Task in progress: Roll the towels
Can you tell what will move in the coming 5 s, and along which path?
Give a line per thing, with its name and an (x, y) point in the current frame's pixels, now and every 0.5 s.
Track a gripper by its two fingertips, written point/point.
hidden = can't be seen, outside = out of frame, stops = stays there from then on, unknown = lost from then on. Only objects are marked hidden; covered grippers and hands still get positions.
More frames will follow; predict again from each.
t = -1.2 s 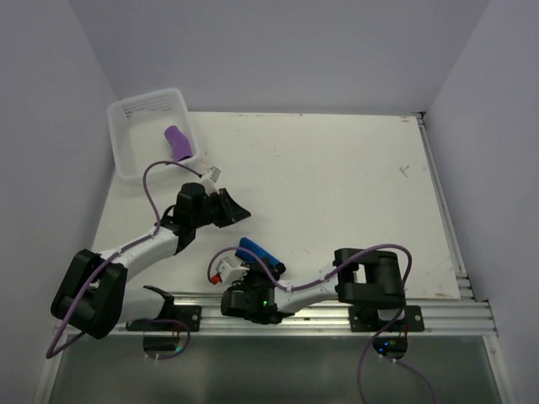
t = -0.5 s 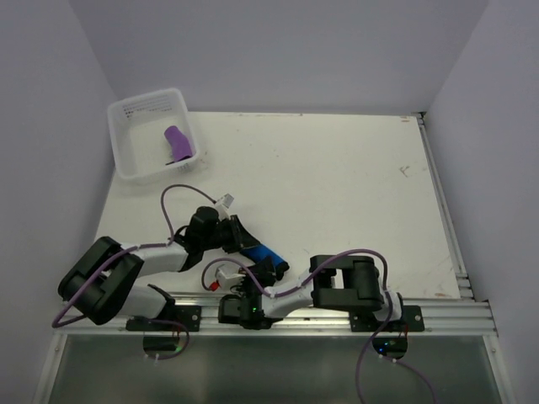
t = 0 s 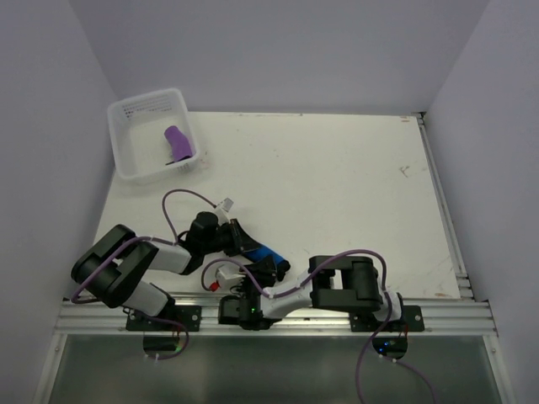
rolled blue towel: (264, 257) (266, 257) (261, 257) (258, 256) (254, 257) (250, 256) (248, 255) (245, 254) hidden (251, 252) (244, 242)
robot's left gripper: (258, 246)/(260, 246) (259, 246)/(260, 245) (257, 244)/(258, 244) (251, 243)/(251, 243) (248, 243)/(249, 243) (247, 242)/(250, 241) (233, 237)/(254, 232) (226, 245)/(250, 237) (240, 264)/(266, 259) (253, 260)/(258, 259) (251, 250)/(254, 250)
robot's right gripper: (265, 260)/(268, 254) (262, 275)/(268, 262) (268, 256)/(278, 247) (273, 256)/(283, 252) (264, 263)/(273, 259) (260, 269)/(260, 269) (261, 269)/(262, 268) (257, 268)/(257, 268) (257, 268)/(258, 268) (256, 270)/(256, 270) (254, 268)/(273, 257)

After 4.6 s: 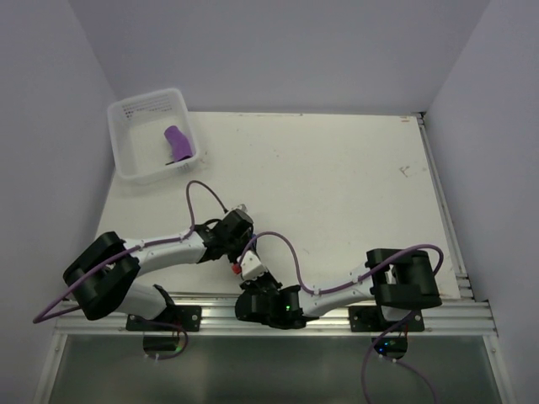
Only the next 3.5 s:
rolled blue towel: (251, 252) (242, 238) (197, 155) (180, 140) (171, 145) (163, 149) (159, 149) (157, 149)
robot's left gripper: (255, 260)/(258, 259) (244, 237)/(247, 236) (198, 142)/(202, 141) (154, 119)/(158, 118) (153, 144)/(156, 143) (158, 156)/(168, 153) (151, 152)/(167, 147) (139, 138)/(165, 131)
robot's right gripper: (255, 271)/(257, 269) (261, 264)/(281, 254) (284, 260)/(305, 251) (300, 258)/(320, 251) (294, 260)/(314, 252) (293, 260)/(313, 253) (290, 262)/(309, 255) (289, 259)/(309, 253)

